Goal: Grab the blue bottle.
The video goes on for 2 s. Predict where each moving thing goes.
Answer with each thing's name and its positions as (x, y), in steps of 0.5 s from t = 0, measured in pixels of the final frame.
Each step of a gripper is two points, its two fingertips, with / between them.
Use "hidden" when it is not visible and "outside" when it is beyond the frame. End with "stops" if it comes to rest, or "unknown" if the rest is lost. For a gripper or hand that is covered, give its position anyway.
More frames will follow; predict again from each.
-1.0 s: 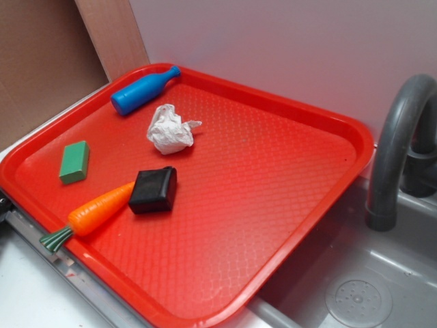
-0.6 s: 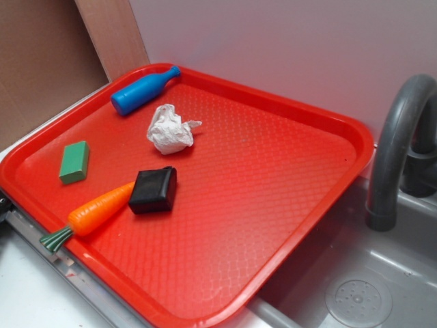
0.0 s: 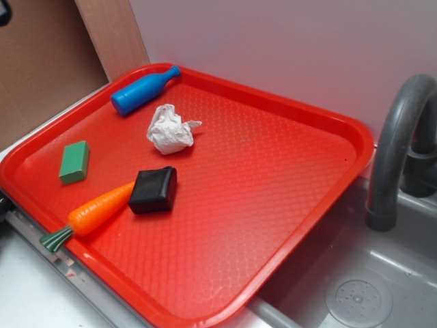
robot's right gripper: outside (26, 12)/(52, 14) (69, 48)/(94, 51) (87, 76)/(114, 79) (94, 88)/(120, 95)

